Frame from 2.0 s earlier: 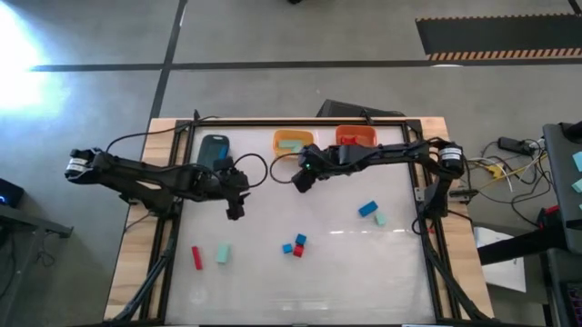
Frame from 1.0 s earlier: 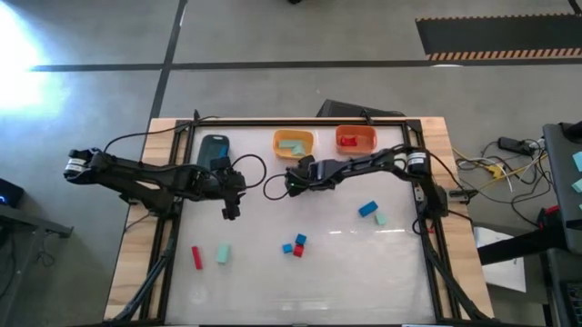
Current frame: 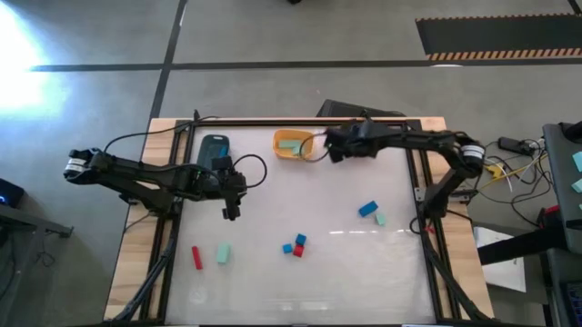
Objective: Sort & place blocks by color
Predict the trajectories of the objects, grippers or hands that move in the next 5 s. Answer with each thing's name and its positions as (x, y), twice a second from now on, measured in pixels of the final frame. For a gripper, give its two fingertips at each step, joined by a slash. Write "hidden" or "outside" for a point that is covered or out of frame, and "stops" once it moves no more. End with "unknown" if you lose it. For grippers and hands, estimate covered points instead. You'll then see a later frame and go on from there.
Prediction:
long red block: (196, 258) (196, 258) (196, 258) (196, 258) (196, 258) hidden hidden hidden (216, 242) (241, 224) (270, 217)
robot's left gripper: (244, 179)/(246, 192) (244, 179)/(246, 192) (243, 180)/(248, 191) (232, 208)/(240, 216) (194, 244)/(205, 250) (189, 260)/(202, 262) (188, 266)/(200, 269) (192, 263)/(201, 264) (200, 258)/(203, 258) (242, 230)/(244, 231) (276, 226)/(277, 229)
robot's right gripper: (351, 146)/(357, 144) (358, 140)/(369, 136) (346, 148)/(357, 141) (322, 163)/(327, 156) (323, 152)/(326, 145) (329, 152)/(331, 147) (331, 152)/(333, 147) (331, 152)/(333, 147) (329, 155)/(331, 151) (326, 174)/(326, 169) (327, 178)/(326, 175)

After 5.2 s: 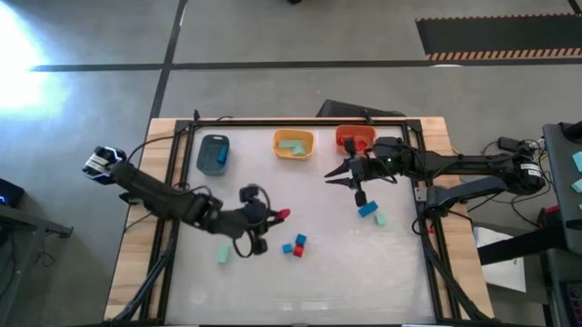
long red block: (282, 214) (289, 213) (286, 198) (285, 189) (286, 189) (285, 185) (285, 183) (288, 181) (290, 181) (292, 181) (310, 170)
robot's left gripper: (282, 216)/(283, 219) (292, 212)/(292, 215) (288, 191)/(288, 193) (288, 191)/(288, 193) (291, 191)/(291, 193) (290, 187)/(290, 189) (290, 184)/(290, 186) (293, 183)/(294, 186) (298, 184)/(299, 187) (298, 184)/(299, 188) (286, 180)/(288, 193)
robot's right gripper: (326, 180)/(325, 177) (326, 180)/(326, 177) (326, 180)/(326, 177) (319, 183)/(318, 180) (296, 186)/(294, 174) (289, 189)/(287, 174) (288, 187)/(286, 175) (288, 185)/(286, 177) (288, 184)/(287, 179) (287, 184)/(287, 181) (303, 167)/(303, 165)

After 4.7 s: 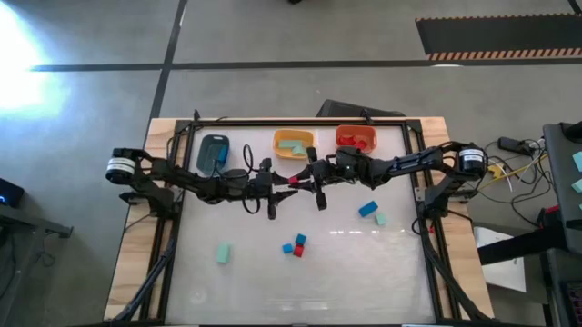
long red block: (293, 181) (321, 162) (350, 144) (361, 137) stops
robot's left gripper: (296, 183)/(297, 191) (274, 180)/(277, 192) (267, 177)/(270, 189) (269, 181)/(272, 193) (273, 202)/(276, 214) (279, 219)/(280, 232) (298, 230)/(298, 244) (303, 231)/(301, 244) (305, 235)/(303, 244) (304, 235)/(303, 242) (254, 174)/(257, 180)
robot's right gripper: (289, 183)/(288, 180) (327, 143)/(328, 141) (352, 132)/(353, 130) (355, 134)/(358, 126) (345, 166)/(347, 160) (331, 213)/(330, 201) (329, 223)/(326, 209) (333, 220)/(331, 207) stops

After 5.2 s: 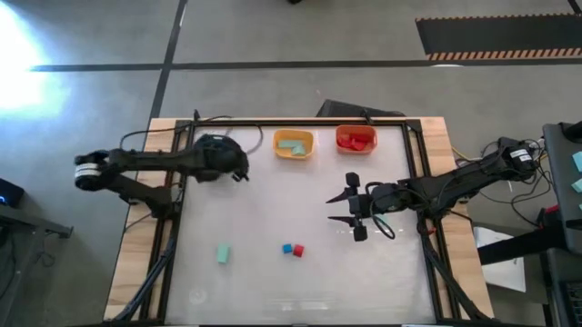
robot's left gripper: (227, 149)/(232, 153) (211, 148)/(216, 152) (205, 152)/(212, 157) (218, 152)/(226, 156) (238, 171)/(245, 176) (252, 212)/(258, 217) (256, 243)/(263, 248) (232, 271)/(241, 274) (216, 259)/(226, 262) (213, 249)/(229, 253) (216, 248)/(227, 251)
robot's right gripper: (328, 217)/(327, 204) (325, 214)/(323, 200) (323, 207)/(322, 192) (319, 189)/(319, 175) (319, 182)/(318, 168) stops

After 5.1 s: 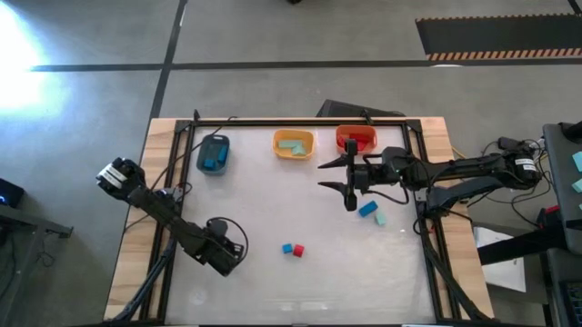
mint green rectangular block: hidden hidden hidden (289, 201) (287, 191) (285, 175) (285, 143) stops
robot's left gripper: (217, 248)/(227, 250) (238, 233)/(244, 237) (283, 222)/(285, 231) (293, 200)/(295, 209) (294, 189)/(297, 199) (277, 182)/(282, 201) (256, 177)/(262, 193) stops
robot's right gripper: (319, 181)/(319, 167) (319, 183)/(319, 169) (313, 217)/(308, 204) (293, 216)/(287, 203) (287, 208)/(283, 197) (283, 181)/(282, 174) (286, 141)/(287, 135) (287, 141)/(291, 130) (296, 182)/(296, 173) (303, 242)/(302, 229) (304, 258)/(296, 245)

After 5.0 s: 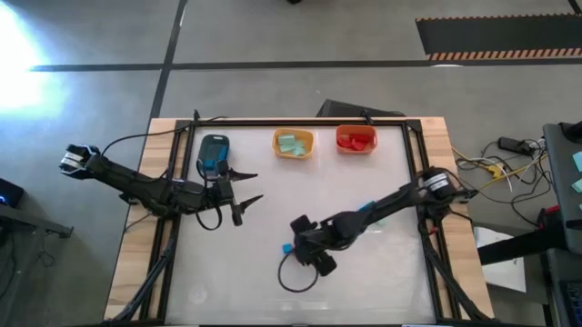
blue cube: (287, 248) (287, 248) (287, 248) (287, 248) (287, 248) (287, 248) (287, 248) (287, 248) (287, 248) (288, 247) (274, 217)
robot's left gripper: (258, 176)/(263, 194) (258, 176)/(263, 194) (258, 176)/(263, 194) (258, 176)/(263, 194) (258, 176)/(263, 194) (261, 179)/(266, 196) (269, 201)/(273, 218) (284, 232)/(286, 248) (289, 241)/(290, 256) (290, 247)/(290, 248) (273, 210)/(273, 210)
robot's right gripper: (304, 258)/(296, 245) (301, 258)/(293, 247) (301, 255)/(297, 249) (316, 215)/(314, 208) (346, 146)/(348, 141) (343, 138)/(349, 130) (335, 144)/(340, 136) (327, 163)/(330, 156) (328, 174)/(330, 168) stops

